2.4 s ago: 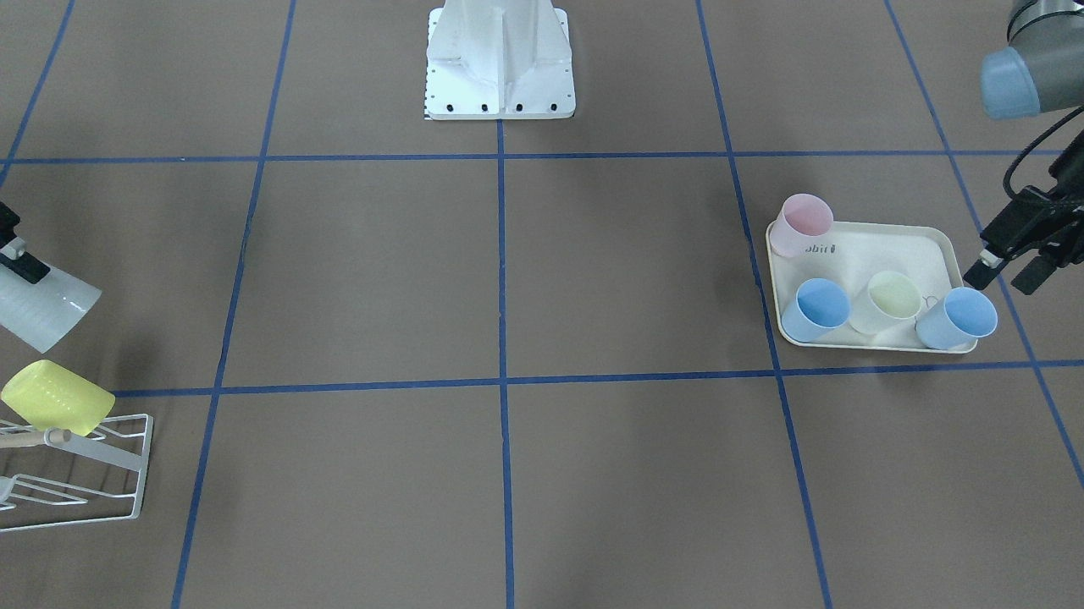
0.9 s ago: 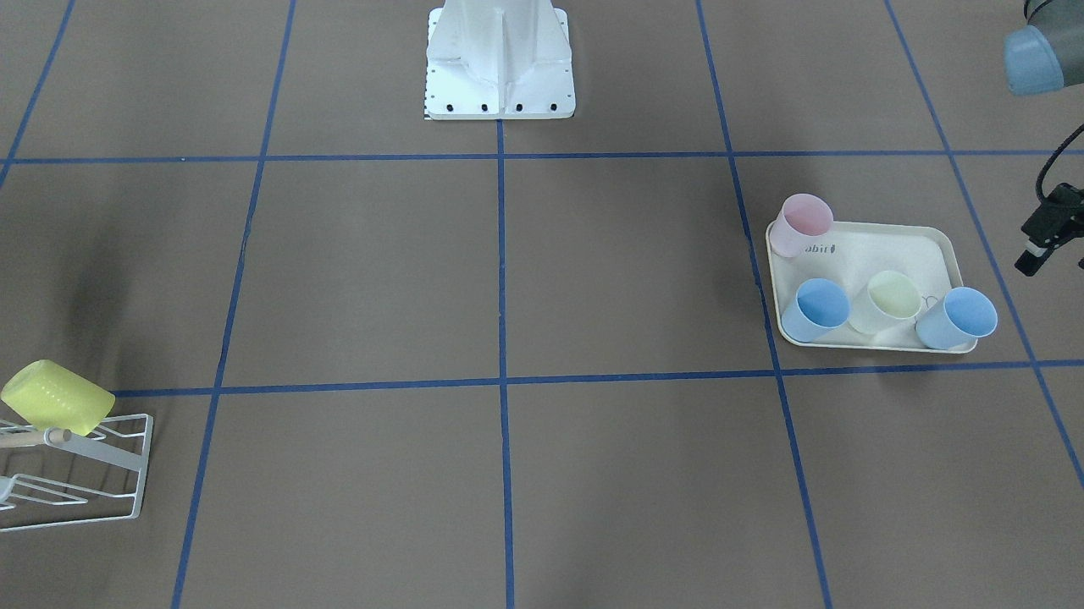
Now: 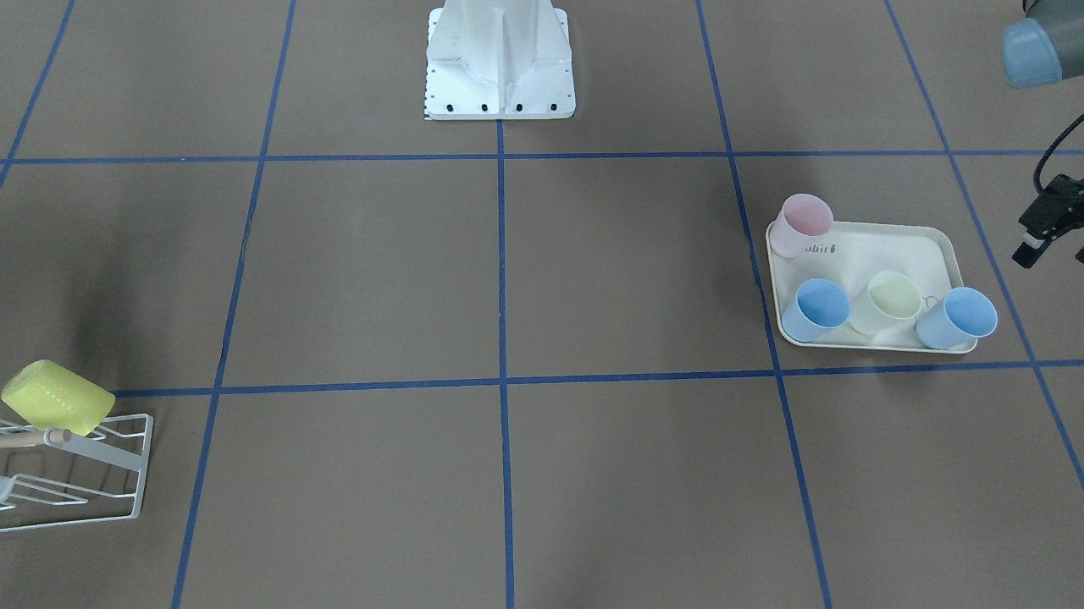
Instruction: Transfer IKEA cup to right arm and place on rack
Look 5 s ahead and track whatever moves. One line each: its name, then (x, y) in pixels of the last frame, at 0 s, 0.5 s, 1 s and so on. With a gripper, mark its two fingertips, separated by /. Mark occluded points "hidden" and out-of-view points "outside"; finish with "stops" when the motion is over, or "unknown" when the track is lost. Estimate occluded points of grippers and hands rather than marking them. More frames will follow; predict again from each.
robot's left gripper: (1082, 264)/(1023, 264) (1080, 264)/(1021, 264) (1080, 264)/(1021, 264) (1079, 264)/(1020, 264) (1076, 263)/(1019, 264) (1049, 254)/(997, 261) (955, 228)/(907, 239) (885, 205)/(840, 215) (861, 199)/(819, 208) (852, 205)/(814, 214) (840, 213)/(813, 219)
robot's right gripper: outside outside outside outside (0, 382)/outside (6, 381)/outside (10, 376)/outside (13, 371)/outside (14, 370)/outside (19, 365)/outside (24, 340)/outside

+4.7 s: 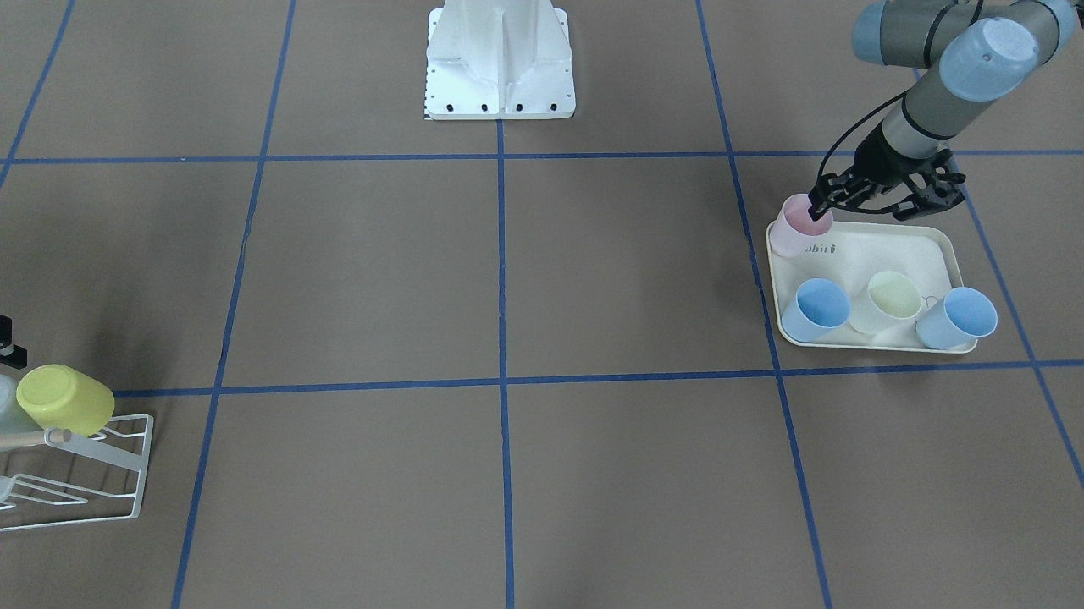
pink cup: (799, 225) (795, 216) (791, 208) (744, 180) (661, 161) (577, 143) (539, 125) (525, 99) (533, 65) (537, 36) (531, 29)
robot's left gripper: (849, 208)/(812, 216) (829, 217)/(814, 220) (812, 202)/(811, 202) (778, 178)/(777, 178) (679, 150)/(677, 150) (599, 137)/(598, 137) (550, 118)/(549, 118) (557, 114)/(557, 114) (561, 82)/(560, 82) (555, 27)/(556, 27) (544, 8)/(544, 8)
robot's right gripper: (21, 359)/outside (26, 325)/outside (36, 307)/outside (104, 284)/(27, 312) (240, 244)/(177, 272) (348, 188)/(298, 222) (401, 134)/(364, 179) (424, 73)/(400, 133) (452, 11)/(441, 83) outside/(459, 66) outside/(474, 42)

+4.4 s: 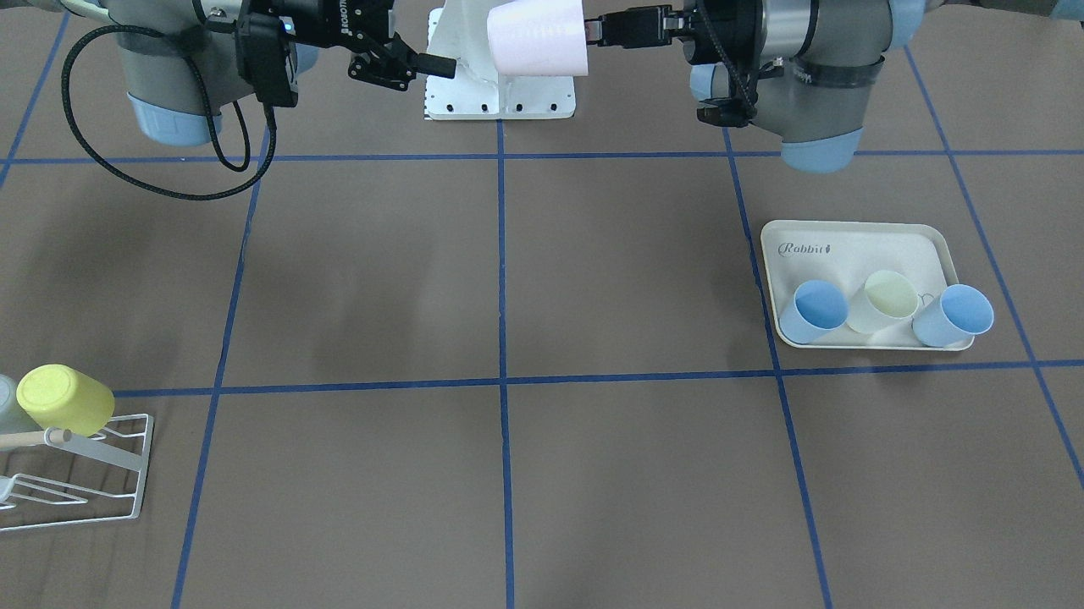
pink cup: (539, 37) (532, 30) (525, 23) (520, 18) (515, 18) (510, 17) (504, 20) (497, 22) (438, 63) (403, 88) hidden
robot's left gripper: (557, 35)/(557, 34) (545, 9)/(545, 8) (542, 7)/(542, 7) (534, 5)/(534, 5) (529, 4)/(529, 4) (527, 4)/(527, 3) (527, 5)/(527, 5) (535, 10)/(541, 8) (575, 58)/(587, 51) (622, 134)/(616, 121) (681, 191)/(661, 179)
robot's right gripper: outside/(456, 69) outside/(473, 47) outside/(477, 33) outside/(487, 40) outside/(488, 45) outside/(492, 41) outside/(492, 41) outside/(485, 44) (439, 7)/(447, 61) (317, 113)/(309, 160) (141, 195)/(121, 233)

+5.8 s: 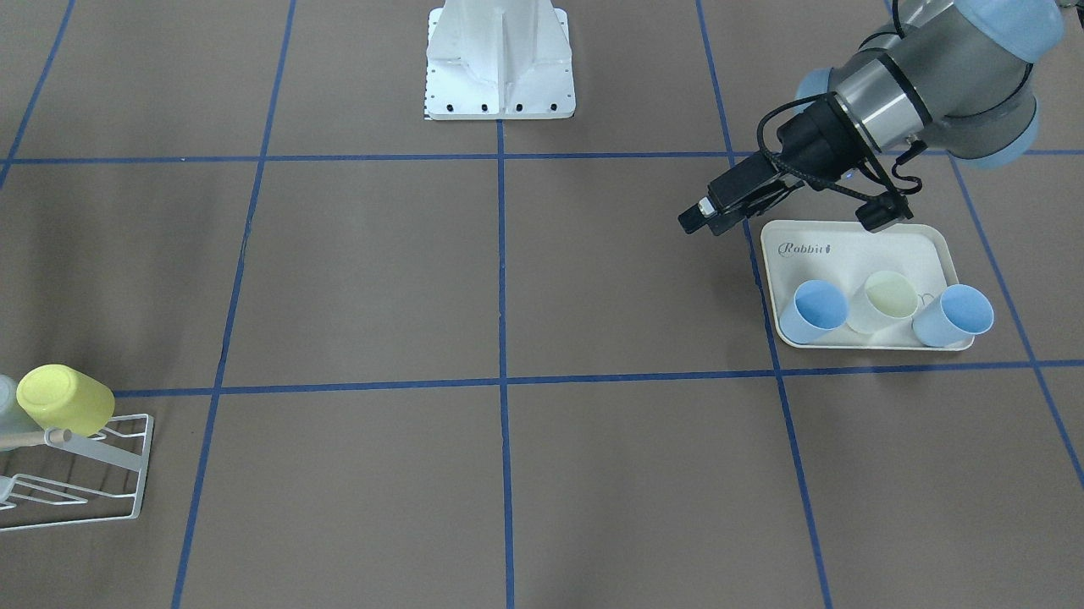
robot's left gripper: (710, 230)/(683, 226) (718, 244)/(690, 242) (721, 251)/(694, 250) (721, 251)/(694, 251) (721, 251)/(693, 250) (721, 250)/(693, 249) (721, 250)/(693, 250) (721, 251)/(693, 251) (723, 253)/(695, 254) (773, 276)/(736, 276) (974, 290)/(922, 286)

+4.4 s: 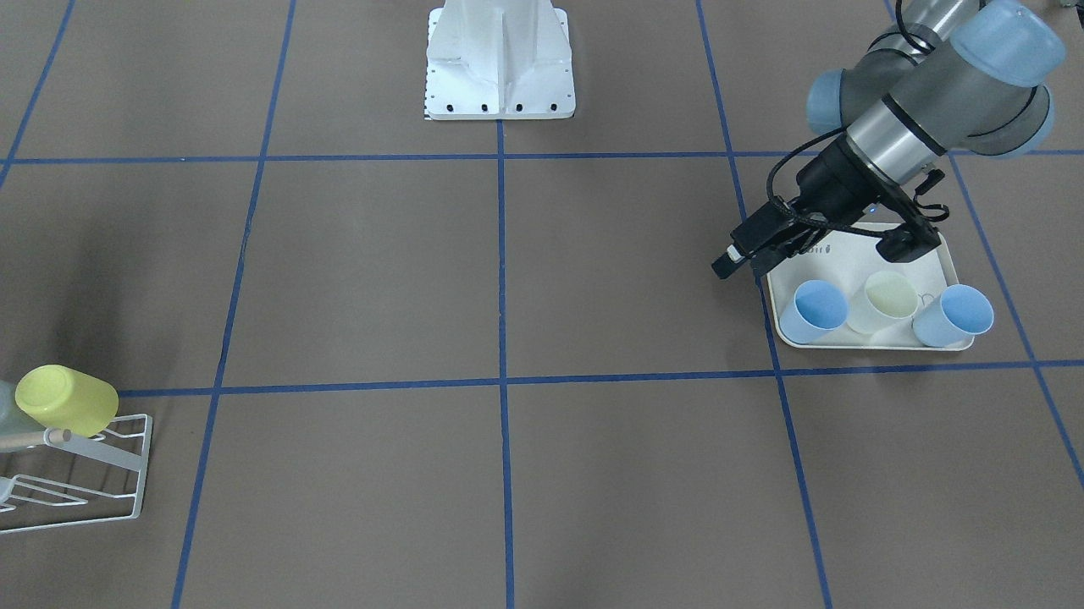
light blue cup: (954, 316) (954, 316) (954, 316) (954, 316) (954, 316) (962, 310) (980, 294) (999, 279) (861, 246) (703, 211) (601, 156)
robot's left gripper: (754, 271)/(719, 271) (939, 290)/(891, 287) (1065, 296)/(1007, 294) (1058, 310)/(1001, 309) (1020, 313)/(965, 311) (982, 316)/(970, 316) (1004, 307)/(1002, 307) (1025, 284)/(1024, 283) (972, 260)/(971, 260) (745, 229)/(743, 229) (564, 158)/(562, 157)
robot's right gripper: outside outside outside outside outside outside outside outside (115, 333)/(34, 359) (252, 284)/(186, 306) (359, 205)/(312, 239)

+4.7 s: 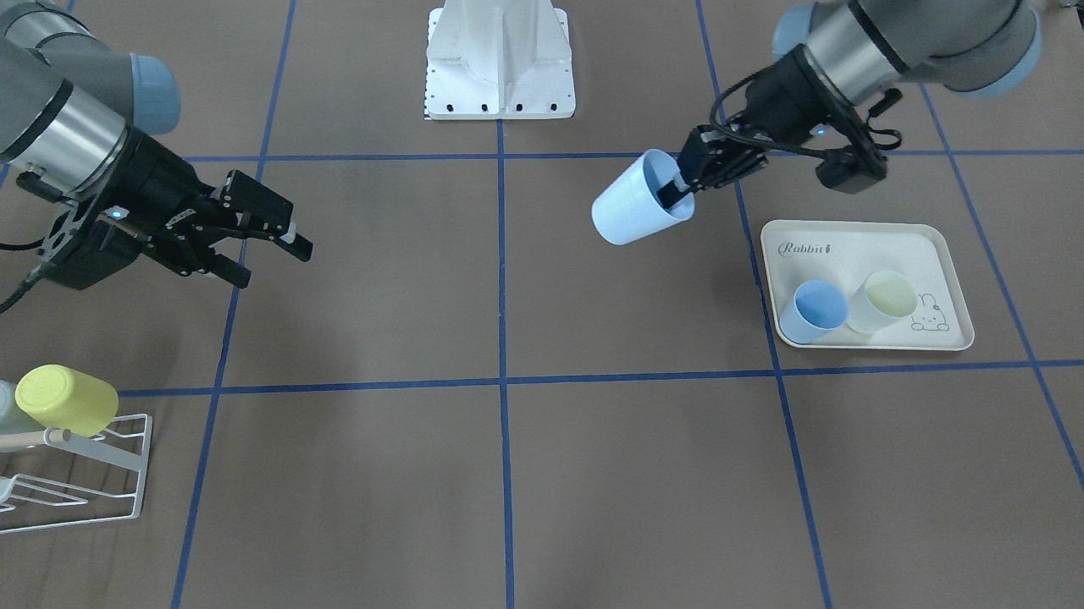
light blue cup: (642, 198) (574, 130) (507, 62) (470, 20) (469, 13) (465, 10) (460, 7) (458, 7) (456, 7) (446, 26) (404, 133)
robot's left gripper: (665, 203)/(663, 202) (528, 123)/(527, 122) (493, 54)/(492, 54) (491, 28)/(490, 27) (488, 16)/(488, 15) (483, 12)/(482, 11) (477, 9)/(477, 8) (476, 10)/(475, 9) (473, 9)/(473, 8) (502, 27)/outside (611, 133)/(615, 104)
robot's right gripper: (306, 255)/(248, 281) (372, 171)/(333, 212) (398, 92)/(383, 146) (408, 8)/(412, 78) outside/(430, 52) outside/(438, 42) outside/(446, 33) outside/(445, 27) outside/(446, 20) outside/(440, 21) (406, 61)/(410, 112)

